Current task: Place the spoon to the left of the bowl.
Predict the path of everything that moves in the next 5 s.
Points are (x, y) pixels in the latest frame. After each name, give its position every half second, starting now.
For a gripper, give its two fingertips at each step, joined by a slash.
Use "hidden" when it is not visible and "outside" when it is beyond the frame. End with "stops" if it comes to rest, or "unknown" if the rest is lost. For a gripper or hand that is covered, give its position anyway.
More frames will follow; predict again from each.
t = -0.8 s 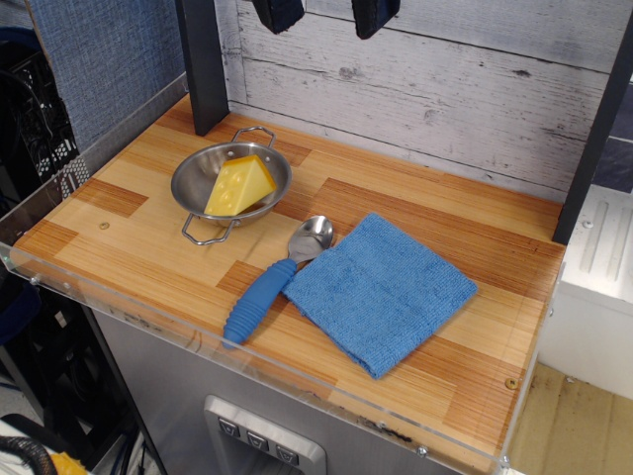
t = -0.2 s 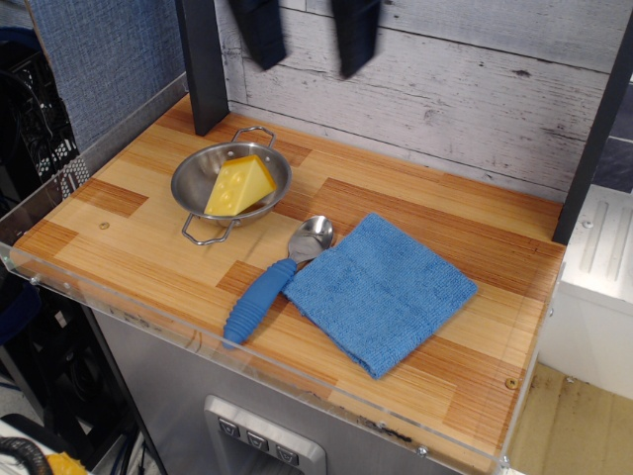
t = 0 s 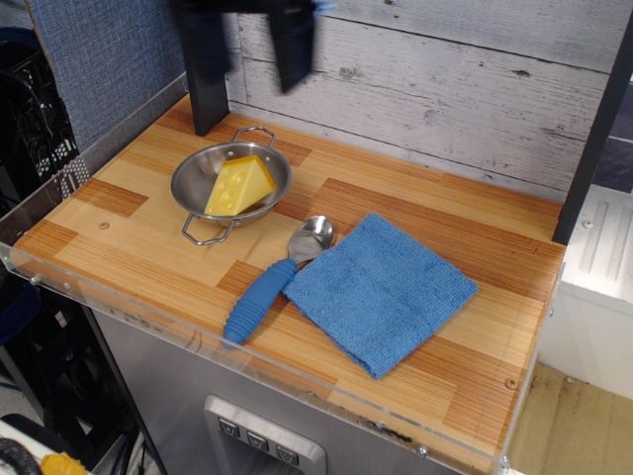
spoon with blue handle: (275, 280) (275, 280) (275, 280) (275, 280) (275, 280) (275, 281) (278, 283) (236, 190) (195, 97) (89, 105) (45, 129)
black robot gripper: (213, 80)/(290, 90) (113, 173)/(180, 191) (160, 254)/(232, 277) (182, 288)/(249, 318) (202, 316)/(265, 347) (218, 329)/(276, 353) (228, 327)/(264, 340) (182, 231)/(218, 243) (136, 136)/(171, 146) (47, 135)/(68, 146) (14, 156)/(30, 167)

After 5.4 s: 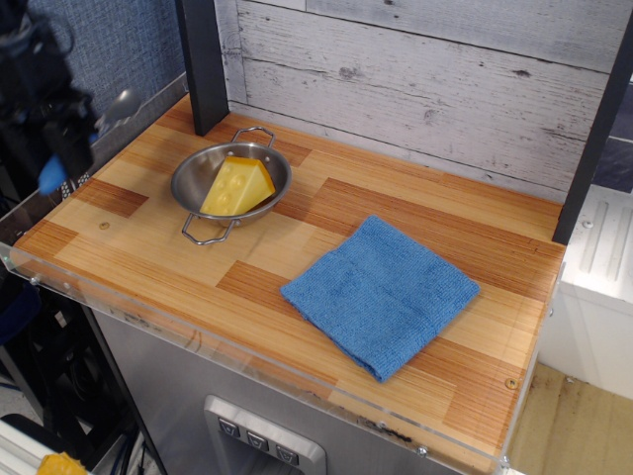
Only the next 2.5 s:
spoon with blue handle: (86, 140) (101, 139) (101, 197) (107, 211) stops
black robot gripper: (42, 170)/(77, 179) (55, 175)/(91, 184) (52, 229)/(90, 234) (67, 196)/(122, 202) (129, 131)/(196, 141) (200, 68)/(277, 81)

